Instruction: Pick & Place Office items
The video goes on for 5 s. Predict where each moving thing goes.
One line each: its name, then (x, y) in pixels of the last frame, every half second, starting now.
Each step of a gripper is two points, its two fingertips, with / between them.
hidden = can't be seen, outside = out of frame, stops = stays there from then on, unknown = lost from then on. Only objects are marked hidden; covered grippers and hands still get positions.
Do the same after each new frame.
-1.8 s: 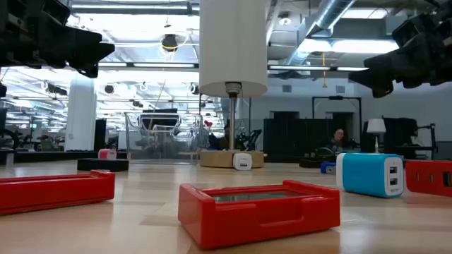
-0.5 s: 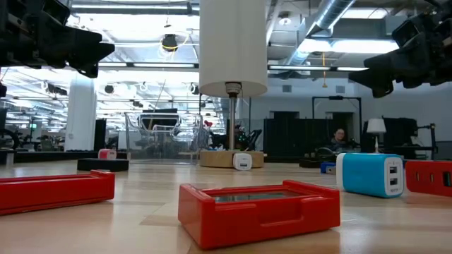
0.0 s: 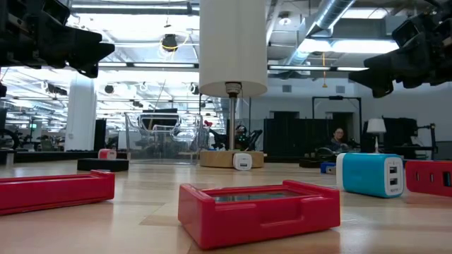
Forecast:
robot's left gripper: (113, 50)/(101, 41) (116, 42)/(105, 32) (117, 21)/(108, 10) (115, 6)/outside outside outside outside outside outside stops
robot's right gripper: (360, 67)/(346, 78) (357, 38)/(345, 53) (367, 13)/(350, 34) outside outside outside (335, 47)/(351, 44) (348, 93)/(366, 91) (353, 141)/(377, 140) (340, 152)/(364, 152) (345, 152)/(369, 152)

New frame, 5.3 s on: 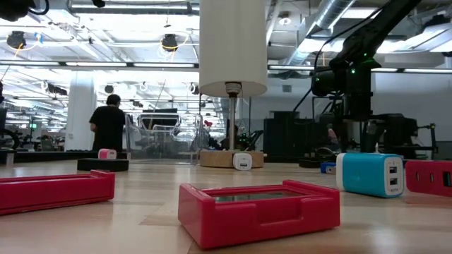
red cube power adapter: hidden hidden hidden hidden hidden (381, 145) (361, 95) hidden hidden hidden hidden
robot's right gripper: (345, 152)/(369, 152) (354, 161)/(379, 161) (348, 161)/(372, 162) (355, 161)/(373, 161) (366, 163)/(385, 161) (380, 155)/(400, 153) (327, 39)/(344, 69) outside outside outside outside

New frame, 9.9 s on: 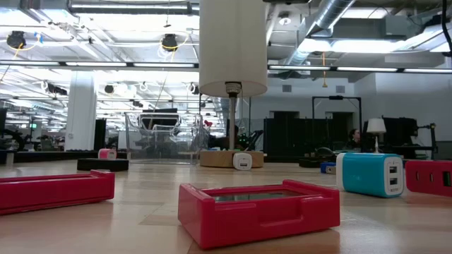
red cube power adapter: hidden hidden (214, 3) (199, 32) (181, 69) (162, 106) (165, 124) (168, 136) (167, 142) stops
robot's left gripper: outside outside outside outside (165, 48)/(166, 48) (163, 94)/(167, 94) (168, 121)/(173, 120) (176, 130)/(180, 130) (176, 134)/(179, 135) (174, 137)/(177, 137) (171, 141)/(174, 140)

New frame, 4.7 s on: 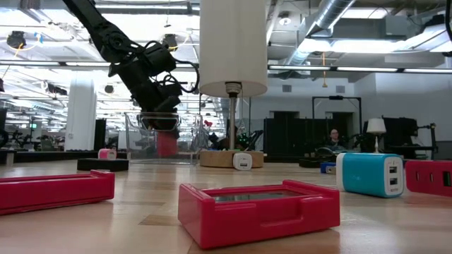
robot's left gripper: (174, 137)/(178, 137) (169, 142)/(172, 141) (170, 141)/(173, 141) (172, 140)/(176, 140) (177, 121)/(180, 121) (132, 115)/(134, 115) (110, 116)/(115, 118) (114, 120)/(123, 119) (108, 129)/(118, 126) (120, 132)/(128, 128) (140, 108)/(146, 103)

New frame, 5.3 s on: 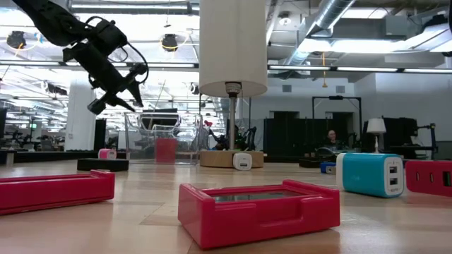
robot's left gripper: (136, 113)/(142, 107) (114, 135)/(121, 130) (109, 135)/(117, 131) (130, 121)/(136, 116) (130, 122)/(136, 116) (113, 141)/(120, 137) (104, 147)/(112, 144) (102, 147)/(112, 144) (124, 116)/(136, 109) (124, 105)/(134, 100) (123, 92)/(132, 92)

